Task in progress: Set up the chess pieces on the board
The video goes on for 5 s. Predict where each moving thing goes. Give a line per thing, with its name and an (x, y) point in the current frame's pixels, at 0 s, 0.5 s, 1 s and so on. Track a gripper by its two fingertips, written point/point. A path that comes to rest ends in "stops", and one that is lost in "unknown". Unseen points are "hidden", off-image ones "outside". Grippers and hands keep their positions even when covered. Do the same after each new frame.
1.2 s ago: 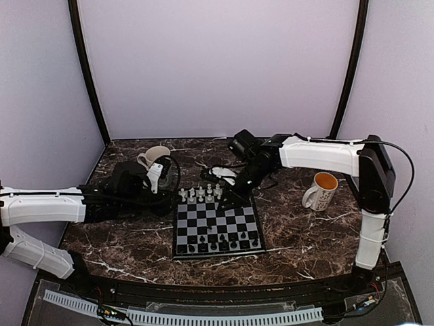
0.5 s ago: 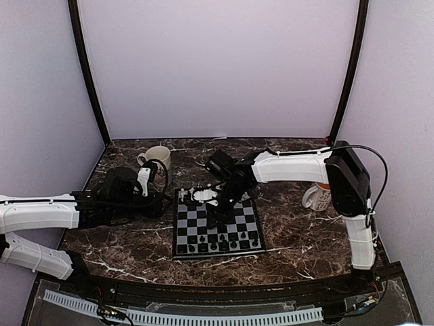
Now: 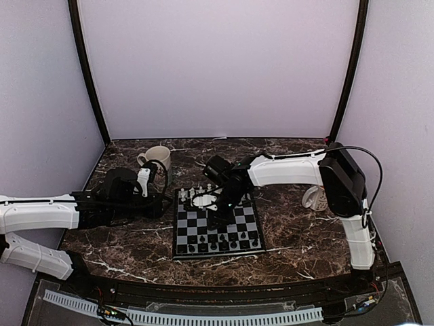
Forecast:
black chess pawn: (210, 227) (210, 227) (210, 222) (211, 211) (210, 210) (210, 210) (209, 209) (200, 210) (173, 235) (178, 238) (181, 237)
left gripper: (172, 199)/(171, 204) (173, 199)/(172, 204) (187, 201)/(185, 206) (199, 204)/(195, 210) (206, 206)/(202, 213) (208, 206)/(206, 212) (208, 207)/(207, 211) (199, 208)/(198, 210) (175, 233)/(171, 235) (180, 236)/(176, 238) (182, 236)/(179, 237)
right gripper: (208, 227)/(214, 228) (208, 227)/(214, 228) (209, 221)/(213, 223) (210, 210)/(213, 212) (210, 208)/(212, 211) (210, 208)/(212, 211) (211, 204)/(217, 209) (225, 192)/(230, 196) (226, 195)/(230, 199) stops

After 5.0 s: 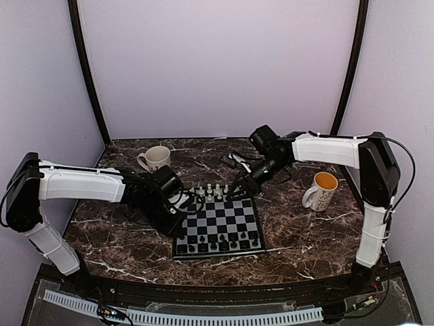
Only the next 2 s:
left gripper: (182, 236)/(179, 237) (184, 237)/(179, 239) (184, 234)/(177, 236) (180, 212)/(173, 215) (170, 168)/(166, 173)
right gripper: (227, 196)/(231, 200) (227, 196)/(231, 200) (229, 195)/(233, 199) (249, 180)/(255, 187) (290, 149)/(302, 163)

